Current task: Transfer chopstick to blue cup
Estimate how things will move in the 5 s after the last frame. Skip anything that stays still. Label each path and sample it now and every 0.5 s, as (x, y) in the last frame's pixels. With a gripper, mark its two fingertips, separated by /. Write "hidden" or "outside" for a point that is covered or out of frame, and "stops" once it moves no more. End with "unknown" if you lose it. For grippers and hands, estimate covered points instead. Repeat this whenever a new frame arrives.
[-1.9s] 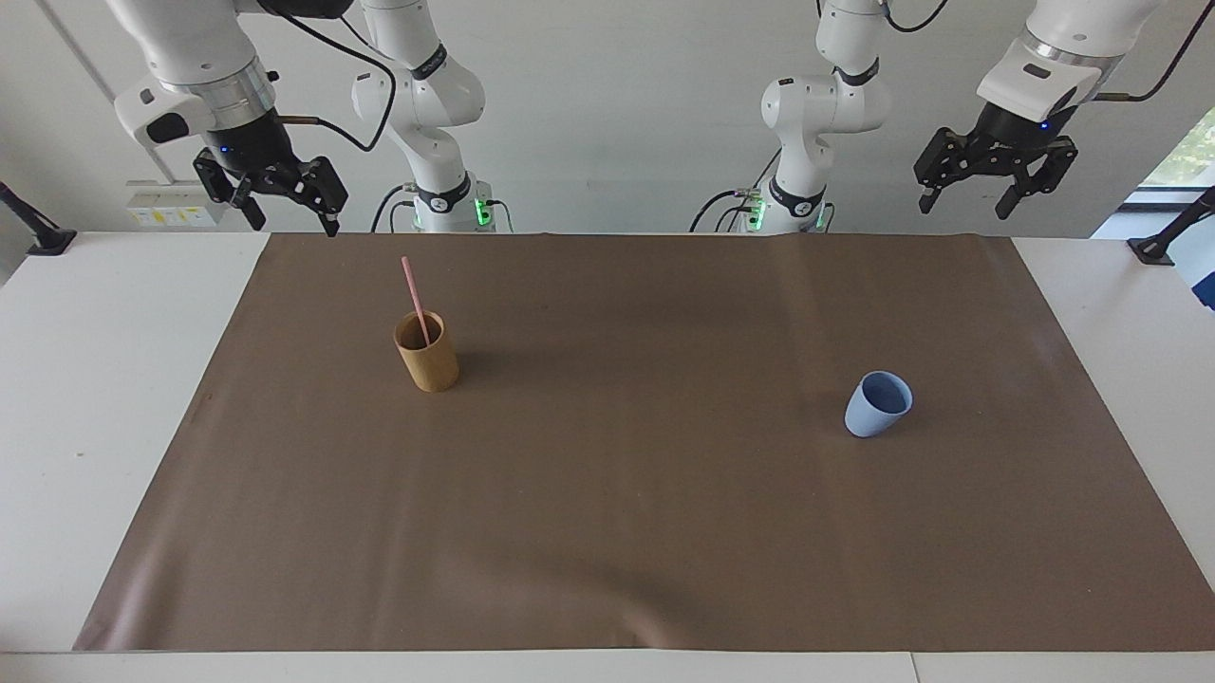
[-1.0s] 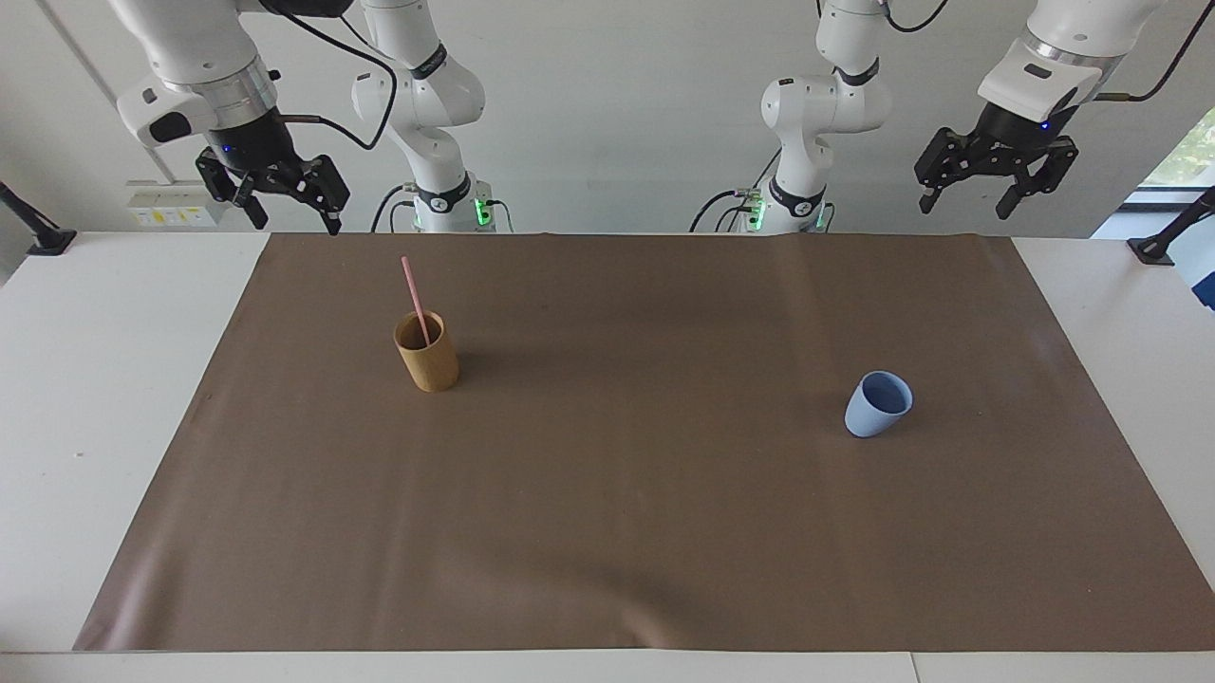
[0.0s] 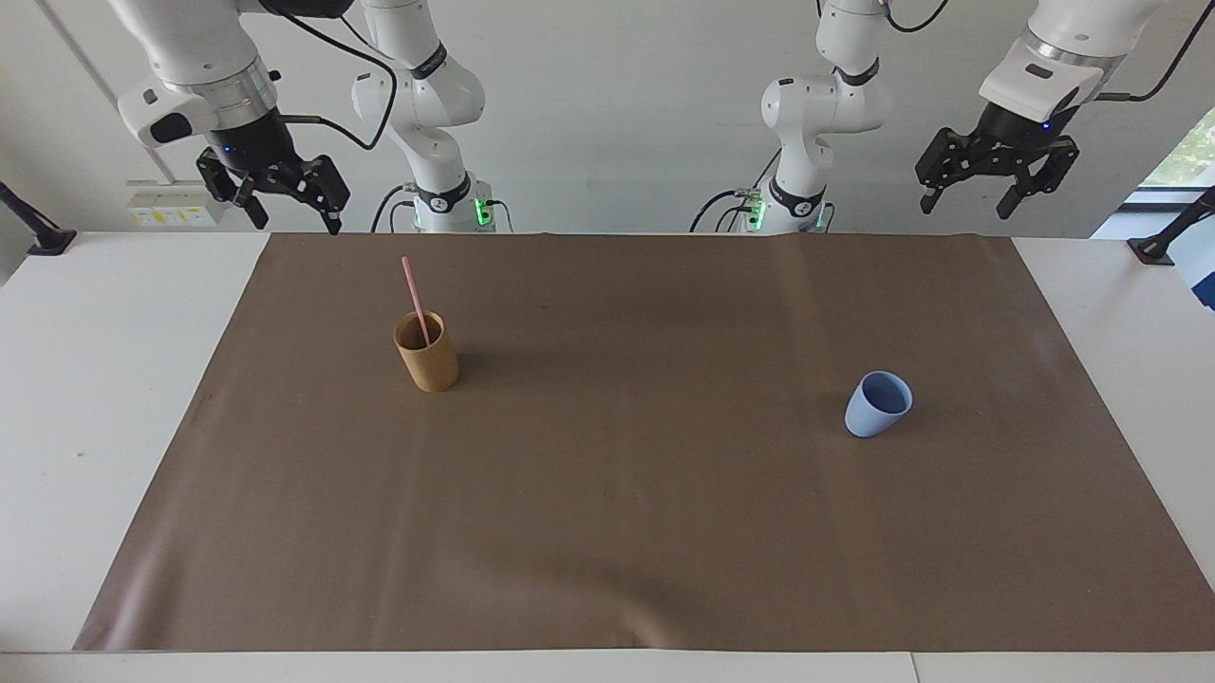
blue cup: (877, 404) (877, 404) (877, 404) (877, 404) (877, 404) (877, 404) (877, 404) (877, 404) (869, 395) (820, 375) (713, 359)
robot's left gripper: (931, 208)/(1003, 212) (931, 208)/(1003, 212) (929, 211)/(1001, 216) (933, 258)/(1003, 263) (942, 335)/(1005, 336) (913, 374)/(967, 375) (899, 393)/(940, 393) (888, 401)/(921, 401) (896, 403)/(898, 403) (845, 375)/(848, 375) (719, 351)/(722, 351)
robot's right gripper: (265, 224)/(334, 230) (265, 223)/(334, 229) (265, 223)/(334, 229) (265, 223)/(334, 229) (265, 223)/(334, 229) (265, 223)/(334, 229) (265, 223)/(334, 229) (265, 223)/(334, 229) (265, 223)/(334, 228) (266, 223)/(334, 229) (292, 231)/(357, 231)

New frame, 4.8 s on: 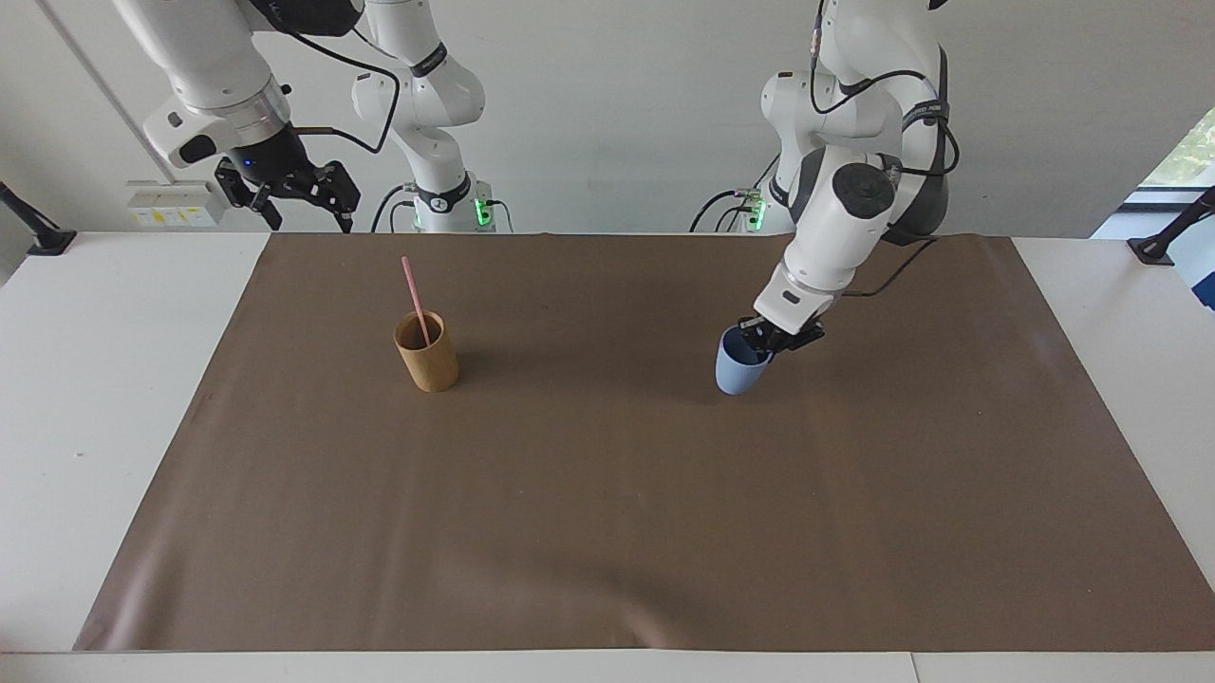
blue cup: (742, 360) (662, 356) (627, 357) (619, 358) stops
pink chopstick: (420, 319) (420, 319) (420, 319) (420, 319) (420, 319) (414, 307) (394, 252) (408, 236) (490, 246) (574, 262) (619, 279)
robot's left gripper: (762, 360)/(765, 360) (661, 346)/(664, 346) (644, 355)/(647, 355) (625, 359)/(641, 358) (647, 334)/(700, 330) (812, 268)/(876, 276) (933, 227)/(1006, 234) (924, 221)/(994, 227) stops
robot's right gripper: (280, 226)/(346, 229) (330, 246)/(392, 240) (377, 278)/(434, 269) (393, 282)/(432, 275) (411, 280)/(416, 280) (403, 264)/(408, 263) (377, 196)/(383, 195) (384, 173)/(389, 172) (476, 186)/(482, 186) (577, 206)/(582, 205) (620, 227)/(625, 227)

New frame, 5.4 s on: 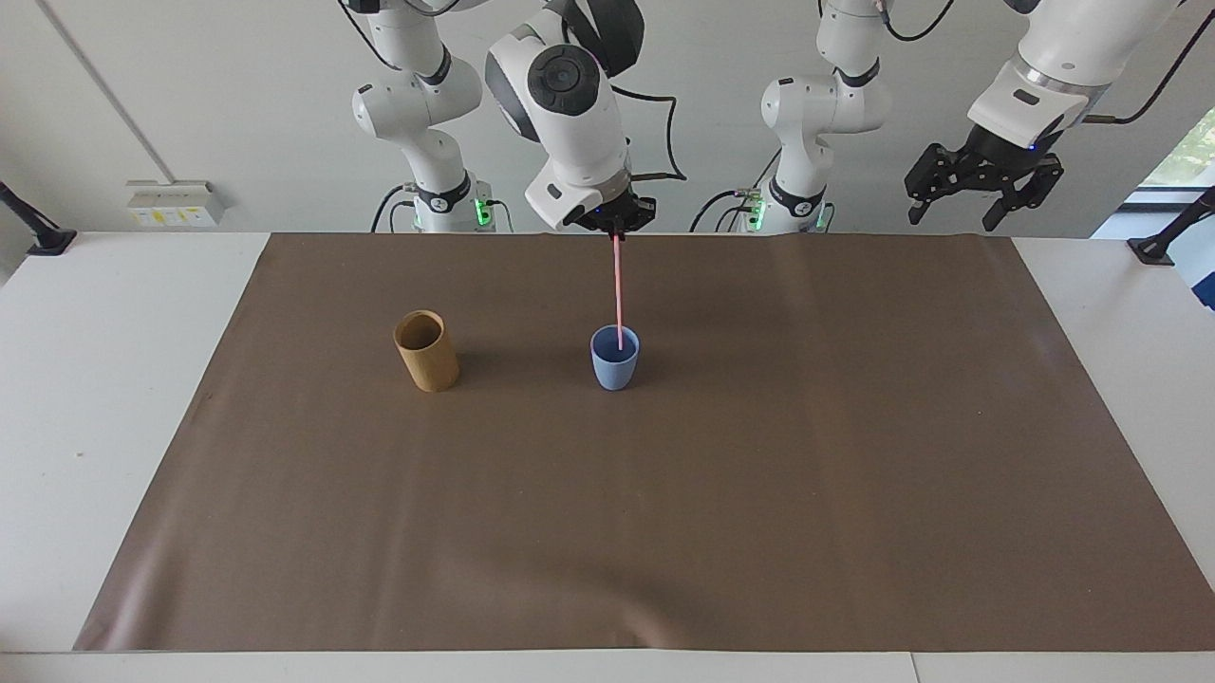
pink chopstick: (619, 286) (617, 295) (611, 310) (611, 318) stops
robot's right gripper: (617, 235)/(622, 235) (612, 252)/(617, 252) (612, 264)/(616, 265) (604, 266)/(629, 268) (569, 268)/(625, 273) (500, 282)/(563, 284) (409, 268)/(477, 271) (345, 243)/(414, 249) (269, 204)/(337, 213) (268, 215)/(334, 224) (276, 214)/(342, 221)

